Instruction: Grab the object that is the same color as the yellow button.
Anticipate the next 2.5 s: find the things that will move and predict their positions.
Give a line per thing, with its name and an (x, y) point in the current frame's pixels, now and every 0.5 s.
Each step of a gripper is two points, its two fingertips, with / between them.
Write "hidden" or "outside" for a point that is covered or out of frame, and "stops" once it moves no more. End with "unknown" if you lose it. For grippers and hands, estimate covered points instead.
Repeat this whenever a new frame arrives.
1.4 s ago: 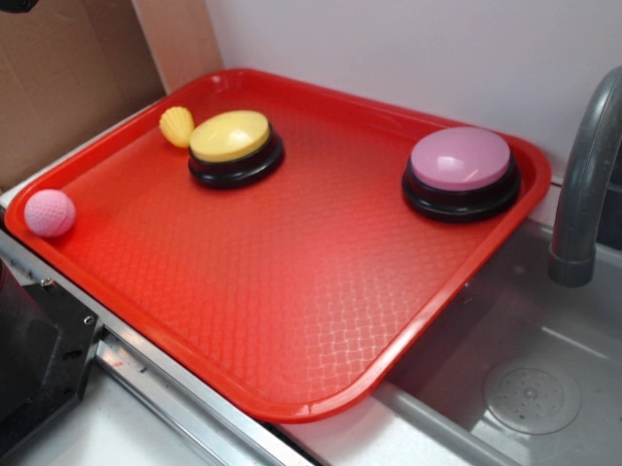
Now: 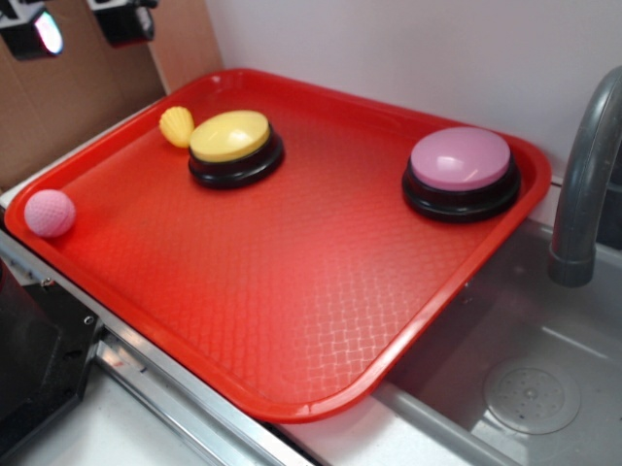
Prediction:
yellow toy seashell: (178, 127) (178, 127) (178, 127) (177, 127) (174, 129) (149, 61)
robot's right gripper: (66, 59)/(140, 47) (120, 105)/(185, 82) (151, 130)/(210, 111) (162, 142)/(214, 124) (159, 134)/(206, 123) (139, 58)/(192, 50)

